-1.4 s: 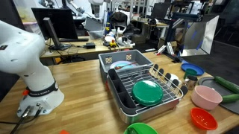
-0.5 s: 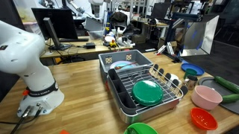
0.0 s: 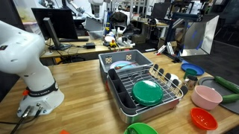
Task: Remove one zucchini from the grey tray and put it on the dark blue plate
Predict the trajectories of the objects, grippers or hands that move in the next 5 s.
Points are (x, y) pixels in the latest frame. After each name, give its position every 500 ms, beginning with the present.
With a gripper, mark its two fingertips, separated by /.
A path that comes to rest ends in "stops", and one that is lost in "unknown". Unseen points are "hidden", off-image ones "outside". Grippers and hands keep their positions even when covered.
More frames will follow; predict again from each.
black robot gripper: outside outside outside outside outside outside (226, 67)/(238, 75) (225, 69)/(237, 76) (225, 70)/(236, 78) (224, 71)/(235, 80) (225, 74)/(235, 82)

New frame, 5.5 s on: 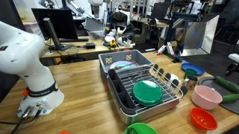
green zucchini: (228, 85) (228, 85) (228, 85) (228, 85) (228, 85) (228, 85) (228, 85) (228, 84) (228, 84) (228, 83) (225, 76)
black robot gripper: (226, 76)/(236, 84) (226, 76)/(236, 84) (226, 76)/(237, 84) (226, 76)/(237, 84) (226, 80)/(235, 88) (226, 81)/(235, 90) (225, 82)/(232, 90) (226, 84)/(228, 87) (226, 83)/(228, 86) (225, 83)/(228, 86) (222, 75)/(224, 79)

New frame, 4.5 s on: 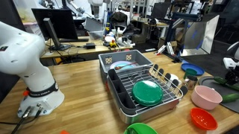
green zucchini: (228, 84) (225, 76) (222, 69) (217, 64) (207, 63) (201, 63) (198, 66) (197, 68) (196, 67) stops
black robot gripper: (226, 83)/(228, 86) (222, 76)/(224, 79) (218, 69)/(221, 72) (213, 64)/(215, 67) (204, 62)/(206, 65) (197, 63)/(199, 66) (195, 66)/(197, 69) (194, 68)/(196, 70) (192, 67)/(195, 70) (191, 66)/(194, 70) (190, 64)/(196, 70)

